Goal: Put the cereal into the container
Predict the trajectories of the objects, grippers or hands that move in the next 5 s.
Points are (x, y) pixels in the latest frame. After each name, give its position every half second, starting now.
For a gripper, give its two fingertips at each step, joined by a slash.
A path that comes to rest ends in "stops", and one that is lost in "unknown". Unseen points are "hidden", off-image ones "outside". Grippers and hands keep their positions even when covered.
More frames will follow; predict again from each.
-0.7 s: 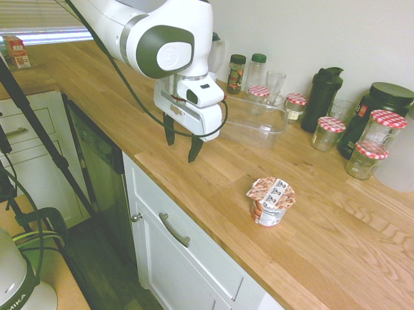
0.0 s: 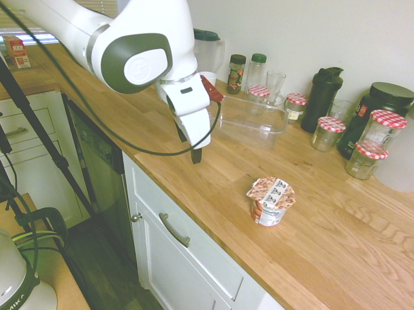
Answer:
cereal cup: (270, 201) (270, 201) (270, 201) (274, 202) (285, 202) (291, 200) (292, 199) (291, 191) (278, 141) (256, 83) (253, 89)
gripper: (197, 161)/(184, 141) (215, 180)/(209, 154) (231, 210)/(228, 179) (247, 225)/(245, 194) (278, 216)/(270, 188) (288, 213)/(277, 187) (290, 212)/(278, 187) (290, 208)/(277, 183) (270, 147)/(261, 134) (257, 82)/(249, 77) (253, 87)/(245, 82)

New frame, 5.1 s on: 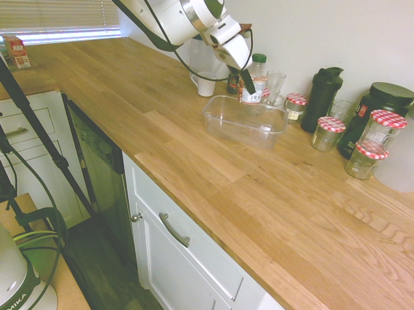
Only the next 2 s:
cereal cup: (253, 89) (252, 107) (249, 110) (246, 112) (244, 114)
gripper: (252, 88)/(244, 84) (252, 107)/(245, 101) (247, 113)/(241, 106) (248, 115)/(241, 107) (221, 111)/(213, 99)

